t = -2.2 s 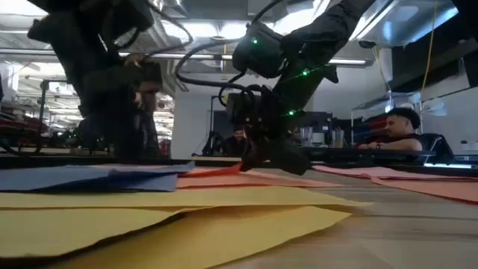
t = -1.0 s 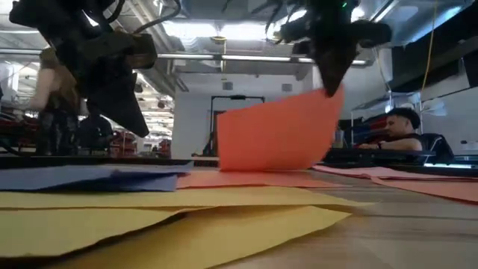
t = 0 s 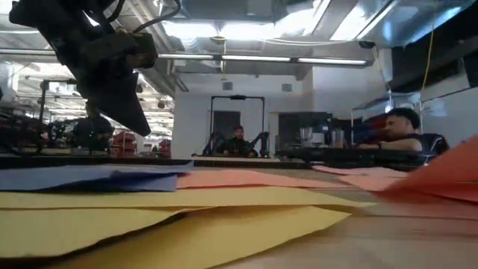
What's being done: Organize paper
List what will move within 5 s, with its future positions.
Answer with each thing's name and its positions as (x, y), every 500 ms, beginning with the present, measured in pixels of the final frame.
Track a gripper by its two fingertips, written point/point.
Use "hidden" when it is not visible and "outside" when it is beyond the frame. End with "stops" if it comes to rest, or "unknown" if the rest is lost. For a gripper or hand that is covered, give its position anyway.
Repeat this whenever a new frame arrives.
orange paper sheet: (448, 175) (459, 188) stops
left gripper: (145, 136)/(150, 132) (145, 136)/(151, 132) (146, 135)/(152, 131) (147, 134)/(153, 131) (147, 134)/(153, 131) (147, 134)/(153, 131) (147, 134)/(153, 131) (147, 134)/(153, 131) (132, 152)/(138, 149) (125, 163)/(131, 160) (121, 171)/(126, 169)
right gripper: outside outside outside outside outside outside outside (387, 164)/(393, 164) (361, 162)/(368, 163) (324, 170)/(333, 176) (294, 173)/(305, 182)

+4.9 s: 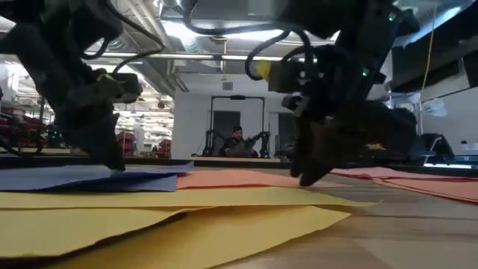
orange paper sheet: (240, 179) (240, 179) (240, 179) (233, 177) (229, 176) (230, 170) (230, 170) (231, 172) (232, 161) (263, 134) (328, 138)
stack of blue paper sheets: (90, 178) (95, 179) (96, 179) (97, 179) (100, 179) (101, 177) (102, 178) (100, 179) (93, 175) (91, 178) (93, 182)
yellow paper sheet: (172, 198) (180, 200) (182, 200) (184, 199) (187, 197) (182, 186) (185, 189) (188, 197) (192, 198) stops
yellow paper sheet: (63, 224) (70, 228) (72, 229) (72, 229) (76, 229) (76, 228) (76, 228) (76, 229) (75, 231) stops
yellow paper sheet: (194, 233) (210, 236) (214, 237) (214, 237) (218, 235) (217, 234) (217, 234) (218, 235) (228, 239) (235, 242) (235, 242)
left gripper: (119, 171)/(125, 169) (126, 173)/(131, 171) (127, 173)/(132, 172) (127, 175)/(133, 173) (125, 176)/(133, 174) (122, 171)/(129, 167) (123, 173)/(130, 170) (124, 175)/(132, 173) (131, 161)/(138, 157) (137, 147)/(144, 143) (138, 143)/(144, 140)
right gripper: (294, 177)/(304, 186) (294, 159)/(307, 166) (314, 181)/(327, 190) (288, 173)/(296, 185) (277, 164)/(284, 176) (265, 171)/(329, 182) (254, 173)/(344, 181) (256, 171)/(341, 182) (260, 156)/(348, 166) (306, 116)/(344, 118) outside

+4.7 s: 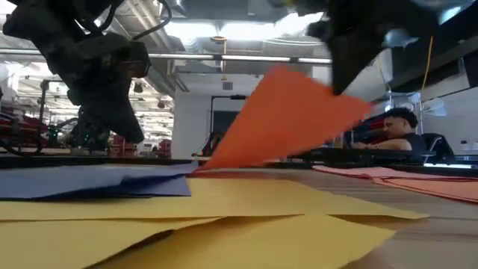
orange paper sheet: (284, 121) (357, 150) (430, 178) (438, 189) (437, 179) (428, 185) (426, 187) (428, 187) (430, 187) (434, 187) (443, 187)
right gripper: (335, 95)/(339, 93) outside outside outside outside outside (354, 143)/(361, 144) (347, 153)/(354, 154) (339, 165)/(345, 165) (335, 175)/(340, 175) (349, 177)/(354, 178)

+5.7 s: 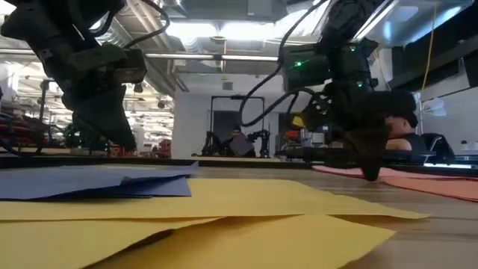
stack of blue paper sheets: (93, 182) (93, 182) (93, 182) (93, 182) (97, 179) (102, 175) (99, 171) stops
left gripper: (131, 152)/(136, 149) (131, 152)/(136, 149) (131, 152)/(136, 149) (124, 165)/(130, 163) (133, 173)/(139, 172) (141, 172)/(146, 170) (144, 167)/(149, 165) (158, 148)/(163, 145) (123, 171)/(129, 169) (124, 174)/(130, 172) (120, 166)/(126, 164)
right gripper: (367, 180)/(373, 181) (363, 167)/(369, 168) (383, 186)/(390, 187) (353, 174)/(359, 174) (302, 167)/(308, 168) (292, 187)/(299, 189) (302, 190)/(310, 192) stops

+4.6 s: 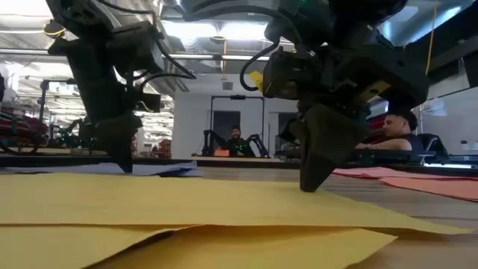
stack of blue paper sheets: (102, 170) (97, 169) (97, 169) (97, 169) (99, 168) (99, 168) (99, 168) (96, 168) (84, 166) stops
left gripper: (126, 173)/(132, 172) (118, 164)/(124, 162) (127, 170)/(133, 168) (135, 176)/(142, 174) (154, 173)/(160, 171) (134, 146)/(139, 144) (108, 142)/(114, 139) (98, 129)/(104, 126) (92, 126)/(98, 122) (91, 126)/(96, 122) (87, 125)/(92, 122)
right gripper: (302, 190)/(310, 192) (302, 190)/(310, 192) (302, 190)/(310, 192) (302, 190)/(310, 192) (302, 190)/(310, 192) (282, 166)/(288, 168) (213, 155)/(219, 158) (179, 168)/(183, 171) (152, 171)/(157, 174) (158, 172)/(162, 175) (158, 172)/(163, 175)

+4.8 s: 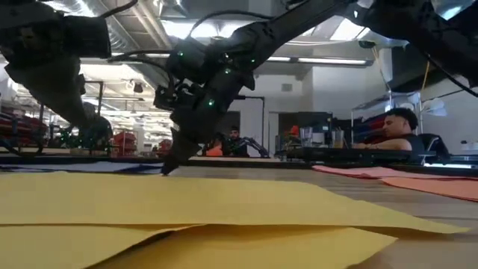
left gripper: (82, 129)/(88, 126) (93, 120)/(99, 116) (91, 119)/(96, 115) (83, 133)/(88, 129) (81, 148)/(87, 144) (85, 163)/(91, 161) (87, 173)/(94, 171) (88, 173)/(95, 171) (93, 172)/(99, 168) (98, 170)/(104, 166) (104, 167)/(110, 164)
right gripper: (161, 173)/(166, 176) (154, 171)/(158, 174) (155, 172)/(159, 174) (148, 172)/(152, 175) (148, 172)/(153, 175) (154, 172)/(159, 175) (156, 172)/(161, 175) (152, 172)/(157, 174) (153, 172)/(158, 174) (150, 172)/(155, 175) (144, 173)/(149, 176)

